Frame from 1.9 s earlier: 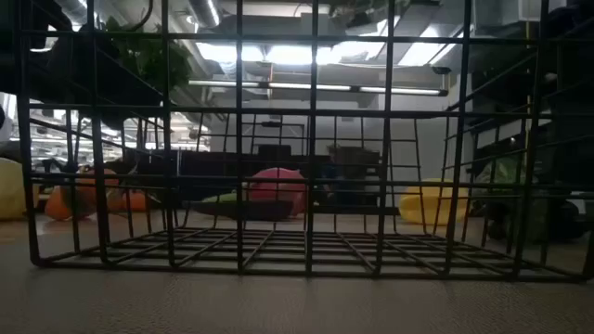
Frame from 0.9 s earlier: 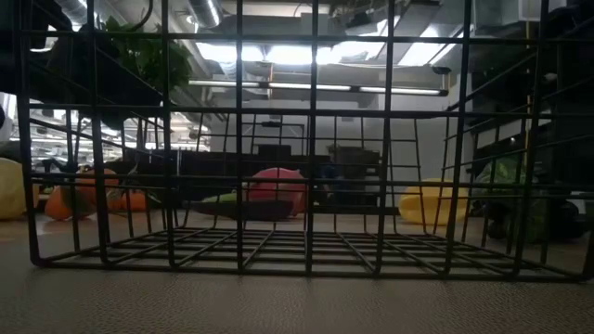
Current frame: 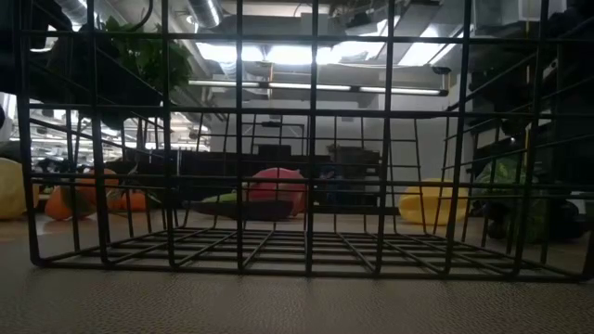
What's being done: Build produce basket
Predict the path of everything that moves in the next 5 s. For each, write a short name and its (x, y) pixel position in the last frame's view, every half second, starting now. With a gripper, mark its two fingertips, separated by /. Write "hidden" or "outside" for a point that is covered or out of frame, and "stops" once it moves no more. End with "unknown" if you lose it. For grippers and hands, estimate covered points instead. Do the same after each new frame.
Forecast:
right gripper: (506, 137)/(517, 137) (506, 139)/(517, 139) (505, 139)/(517, 139) (503, 139)/(515, 139) (497, 135)/(510, 137) (497, 130)/(512, 132) (517, 132)/(540, 133) (532, 136)/(562, 136) (521, 152)/(564, 153) (507, 187)/(556, 189) (511, 194)/(554, 195)

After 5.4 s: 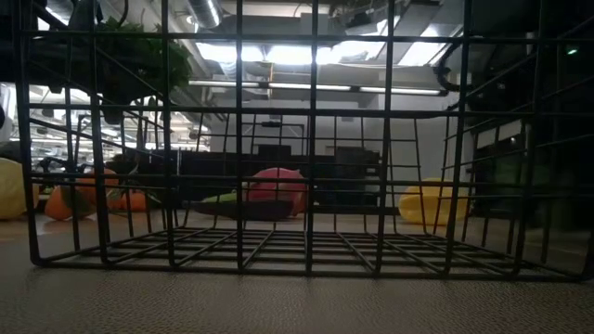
dark grape bunch: (533, 193) (441, 74) (351, 81) (303, 201) (308, 202) stops
left gripper: (110, 123)/(117, 123) (111, 123)/(118, 123) (111, 123)/(119, 123) (111, 124)/(119, 124) (111, 125)/(119, 125) (111, 126)/(119, 126) (111, 128)/(118, 128) (99, 64)/(107, 63) (83, 93)/(93, 92) (90, 137)/(98, 136) (104, 148)/(112, 147)
right gripper: (515, 199)/(552, 199) (431, 77)/(462, 78) (381, 3)/(408, 5) outside (424, 156)/(438, 153) (407, 173)/(422, 172) (396, 164)/(411, 165) (384, 108)/(393, 116) (390, 93)/(399, 96) (400, 94)/(407, 94) (405, 95)/(411, 95)

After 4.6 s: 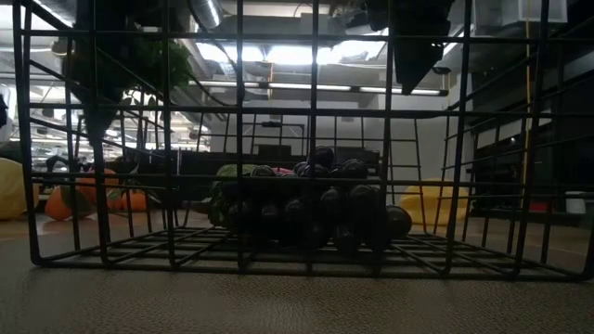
orange cluster with leaves: (82, 195) (81, 195) (74, 196) (66, 189) (112, 113) (153, 86) (186, 133) (213, 171) stops
left gripper: (93, 146)/(100, 144) (100, 155)/(110, 153) (82, 188)/(98, 180) (75, 203)/(95, 193) (107, 114)/(136, 113) (137, 55)/(166, 58) (162, 41)/(180, 41) (171, 42)/(185, 40) (144, 111)/(164, 109) (120, 158)/(144, 156) (117, 186)/(145, 185)
right gripper: (402, 94)/(408, 95) (407, 95)/(413, 95) (415, 96)/(421, 96) (415, 96)/(422, 96) (421, 96)/(428, 96) stops

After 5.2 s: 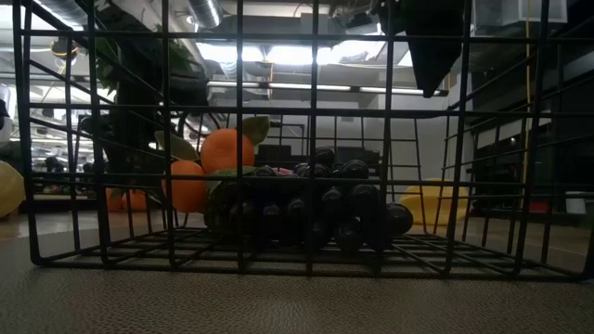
orange cluster with leaves: (128, 199) (128, 199) (147, 188) (207, 116) (322, 69) (448, 175) (481, 199) stops
pale yellow pear: (2, 189) (2, 189) (2, 189) (2, 189) (2, 189) (2, 189) (2, 189) (2, 189) (2, 189) (17, 190) (35, 192)
left gripper: (121, 192)/(151, 192) (121, 204)/(155, 204) (135, 195)/(161, 194) (190, 118)/(217, 115) (252, 24)/(278, 19) (251, 26)/(264, 24) outside outside (53, 91)/(63, 88) (46, 129)/(57, 127) (37, 176)/(49, 175)
right gripper: (424, 97)/(431, 97) (424, 97)/(431, 97) (425, 97)/(431, 97) (430, 98)/(436, 98) (440, 98)/(447, 98) (450, 98)/(457, 98) (454, 99)/(461, 98) (454, 99)/(461, 98) (453, 98)/(460, 98) (451, 98)/(457, 98) (448, 98)/(455, 98)

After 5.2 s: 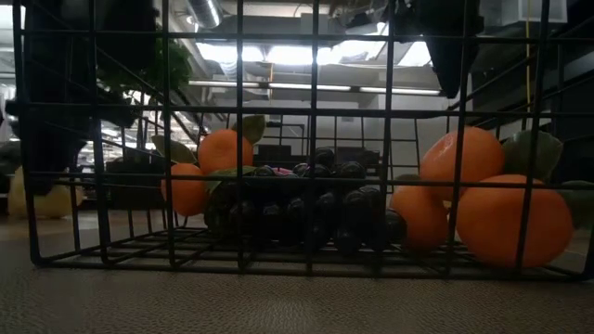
pale yellow pear: (43, 192) (33, 190) (50, 191) (63, 192) (67, 192) (99, 193) (138, 195) stops
left gripper: (33, 195)/(46, 195) (0, 143)/(11, 136) (20, 183)/(34, 175) (77, 174)/(86, 171) (18, 178)/(32, 174) (80, 188)/(98, 183) (126, 176)/(146, 173) (113, 183)/(135, 179) (100, 190)/(123, 186) (52, 172)/(82, 173) (93, 200)/(117, 201)
right gripper: (447, 98)/(454, 98) (445, 98)/(451, 98) (444, 98)/(451, 98) (442, 98)/(448, 98) (442, 98)/(448, 98) (441, 98)/(447, 98) (440, 98)/(447, 98) (437, 98)/(444, 98) stops

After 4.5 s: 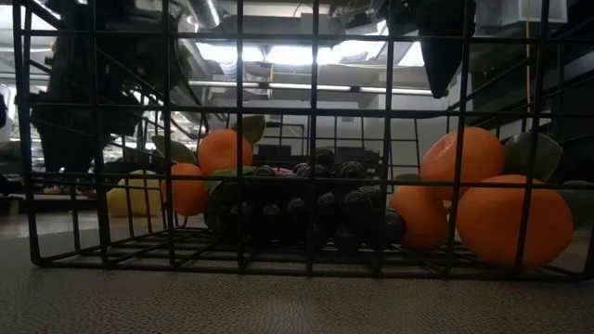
pale yellow pear: (138, 195) (138, 195) (145, 195) (152, 195) (158, 194) (159, 189) (159, 185) (171, 189) (182, 194) (163, 193) (159, 193)
left gripper: (52, 172)/(82, 173) (93, 200)/(117, 201) (104, 206)/(130, 202) (115, 212)/(143, 203) (129, 210)/(157, 199) (150, 180)/(170, 172) (172, 150)/(184, 146) (198, 113)/(205, 111) (204, 96)/(212, 94) (202, 95)/(209, 93) (195, 98)/(202, 96)

